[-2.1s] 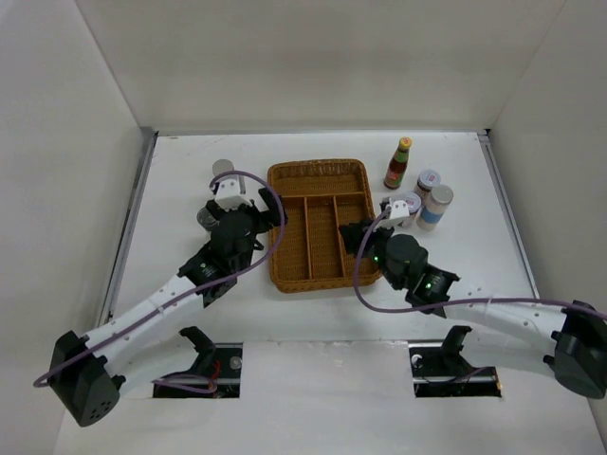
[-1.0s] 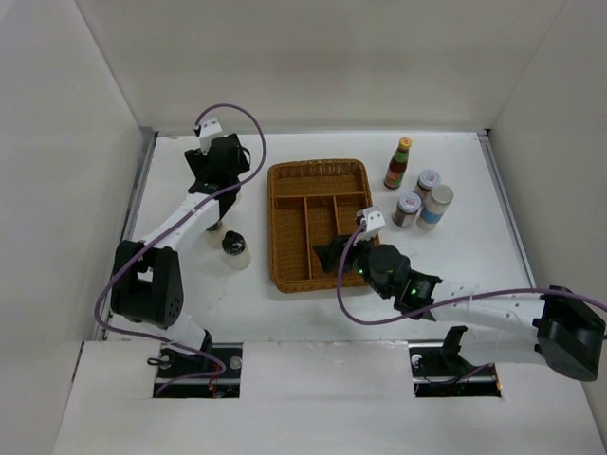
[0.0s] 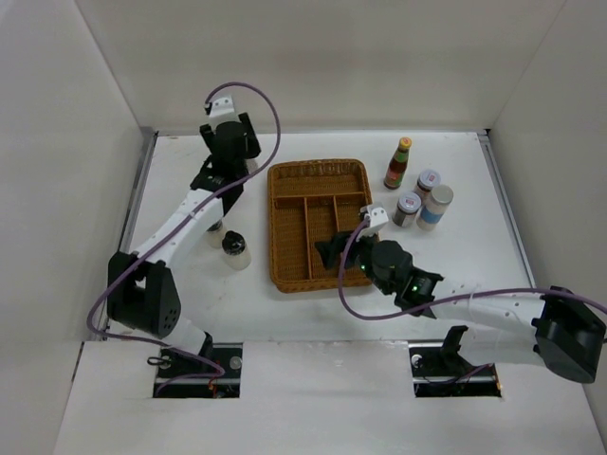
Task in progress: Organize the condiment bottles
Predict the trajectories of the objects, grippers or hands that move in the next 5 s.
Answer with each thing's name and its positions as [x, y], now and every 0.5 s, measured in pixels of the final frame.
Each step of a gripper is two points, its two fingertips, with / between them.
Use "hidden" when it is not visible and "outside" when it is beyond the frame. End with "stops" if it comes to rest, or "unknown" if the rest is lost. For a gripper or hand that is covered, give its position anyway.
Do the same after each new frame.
tall silver-lidded jar with blue label: [241, 155] [292, 171] stops
dark spice jar with white lid: [407, 209] [407, 209] [407, 209] hidden [407, 209] [404, 207] [398, 201] hidden hidden [320, 180] [320, 180]
robot's left gripper: [227, 140]/[247, 135] [282, 152]/[301, 151] [275, 160]/[301, 158] [270, 145]/[307, 142] [270, 206]/[303, 205] [289, 220]/[321, 224] [276, 208]/[308, 210] [256, 207]/[288, 205] [256, 208]/[288, 206] [259, 211]/[291, 209] [264, 212]/[295, 211]
robot's right gripper: [316, 241]/[340, 232] [323, 236]/[348, 229] [327, 232]/[354, 226] [379, 189]/[402, 194] [396, 195]/[425, 205] [397, 199]/[420, 208] [385, 182]/[408, 188] [323, 162]/[345, 162] [307, 178]/[334, 177] [429, 139]/[462, 155] [431, 190]/[461, 203]

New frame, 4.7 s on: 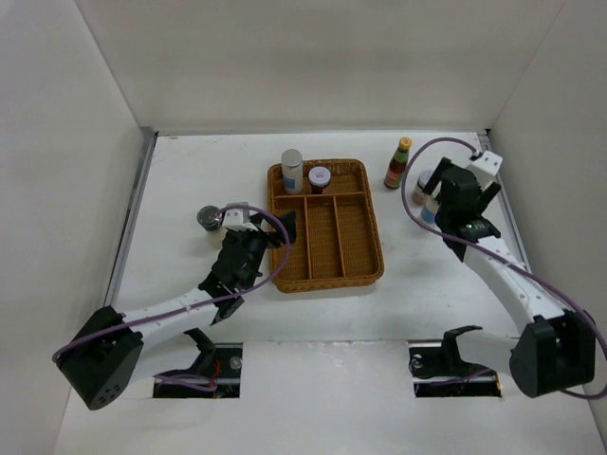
tall silver-lidded jar with blue band: [434, 208] [416, 200] [382, 182] [346, 168] [345, 174] stops
white bottle with black cap: hidden hidden hidden hidden hidden hidden hidden [274, 206] [289, 206] stops
robot's left gripper: [262, 212]/[293, 210] [264, 213]/[295, 212] [260, 212]/[291, 210] [249, 212]/[280, 208] [218, 211]/[252, 199] [212, 230]/[246, 219] [227, 234]/[244, 229] [235, 205]/[254, 200] [276, 190]/[293, 188] [278, 191]/[301, 188] [262, 196]/[295, 192]
robot's right gripper: [441, 178]/[472, 194] [432, 192]/[452, 201] [375, 154]/[399, 157] [338, 164]/[359, 163] [336, 163]/[366, 163] [351, 149]/[383, 152] [360, 153]/[390, 158] [375, 150]/[405, 158] [383, 149]/[412, 158] [398, 143]/[427, 153] [400, 147]/[411, 150]

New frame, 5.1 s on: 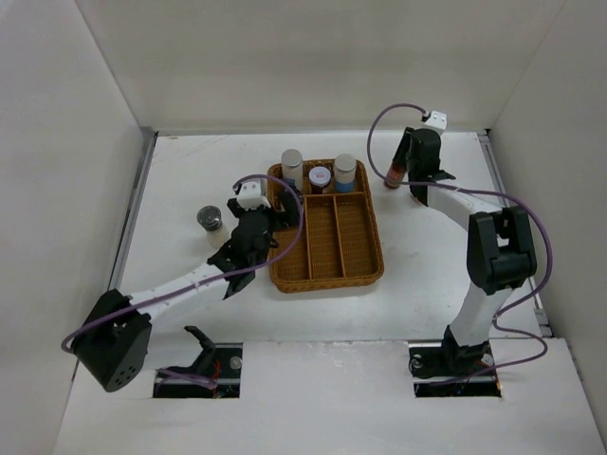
red sauce bottle with yellow cap: [397, 164] [384, 157] [333, 193] [328, 197] [324, 200] stops
salt grinder with dark clear top: [212, 226] [212, 226] hidden hidden hidden [243, 217] [259, 223] [277, 233] [289, 240] stops
tan spice jar with white lid: [426, 187] hidden [426, 187] [426, 187] [426, 187] [426, 187] [426, 187] [426, 187] [426, 187] [414, 190] [382, 200]
robot's left gripper: [261, 202]/[294, 198] [235, 208]/[268, 200] [194, 217]/[226, 199] [194, 219]/[224, 202] [195, 217]/[224, 201] [201, 219]/[219, 209] [266, 212]/[288, 209] [281, 228]/[302, 228] [269, 220]/[304, 219] [239, 211]/[273, 204] [212, 218]/[241, 202]
robot's right gripper: [401, 147]/[413, 150] [387, 136]/[401, 138] [330, 174]/[344, 172] [315, 183]/[330, 180] [310, 176]/[340, 168] [333, 170]/[365, 167] [362, 176]/[392, 180] [397, 167]/[427, 179] [422, 173]/[450, 186] [418, 177]/[438, 186] [368, 179]/[391, 183]

